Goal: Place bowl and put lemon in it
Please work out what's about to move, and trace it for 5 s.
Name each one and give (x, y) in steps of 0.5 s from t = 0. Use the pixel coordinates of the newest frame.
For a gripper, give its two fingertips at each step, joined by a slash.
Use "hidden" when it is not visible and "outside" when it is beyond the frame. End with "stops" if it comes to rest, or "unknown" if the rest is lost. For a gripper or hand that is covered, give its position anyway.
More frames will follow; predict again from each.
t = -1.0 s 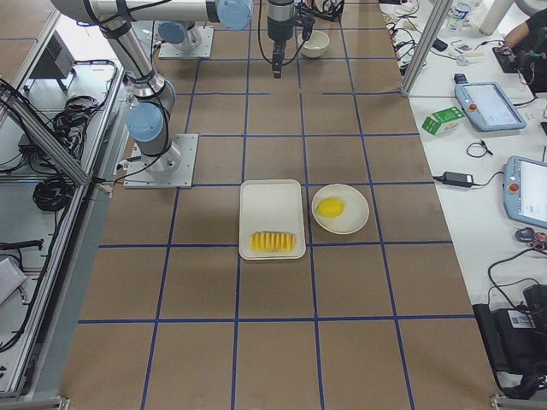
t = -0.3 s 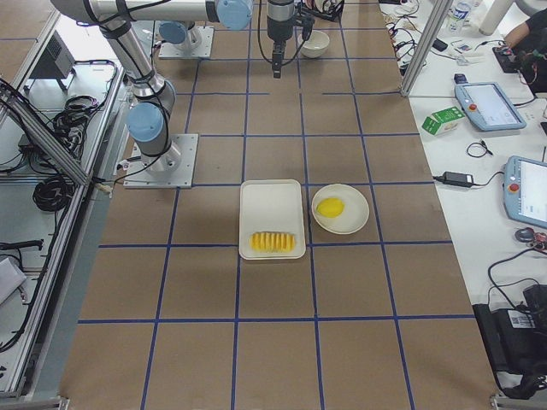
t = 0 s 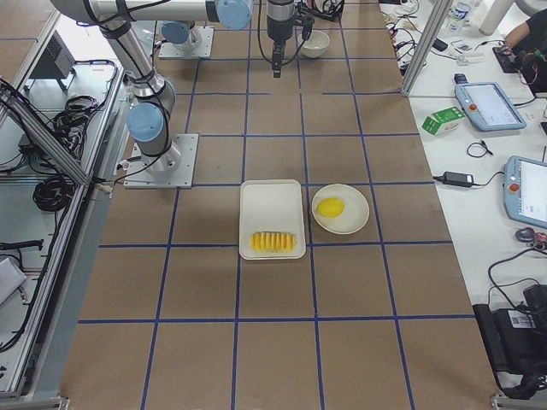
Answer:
white bowl: (315, 44) hidden hidden hidden hidden (315, 50) (312, 63) (308, 70) (304, 76) (300, 81) hidden
yellow lemon: (330, 208) (330, 208) (330, 208) (330, 208) (330, 208) (330, 208) (330, 208) (327, 195) (324, 176) (321, 158) (313, 116)
left gripper: (277, 78)/(277, 71) (287, 98)/(288, 90) (298, 118)/(299, 110) (307, 150)/(308, 141) (316, 185)/(317, 175) (324, 211)/(325, 199) (330, 217)/(330, 204) (330, 206)/(330, 192) (327, 186)/(327, 173) (324, 167)/(325, 155) (315, 124)/(317, 113)
right gripper: outside outside outside outside outside (315, 45)/(315, 40) (310, 58)/(310, 54) (307, 64)/(307, 61) (305, 68)/(305, 65) (303, 72)/(303, 69) outside

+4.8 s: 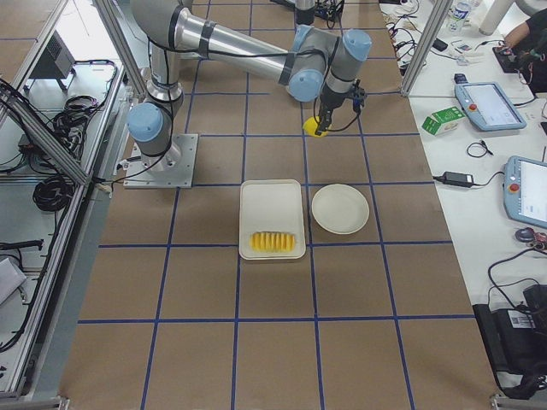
yellow lemon: (315, 127) (309, 101) (302, 76) (300, 77) (298, 78) (299, 80) stops
left gripper: (318, 135)/(320, 124) (312, 107)/(313, 98) (306, 82)/(306, 74) (304, 82)/(304, 74) (302, 83)/(302, 75) (303, 83)/(303, 76) (305, 84)/(304, 76) (307, 82)/(307, 74) (305, 79)/(305, 71) (304, 75)/(304, 68) (303, 73)/(303, 66)

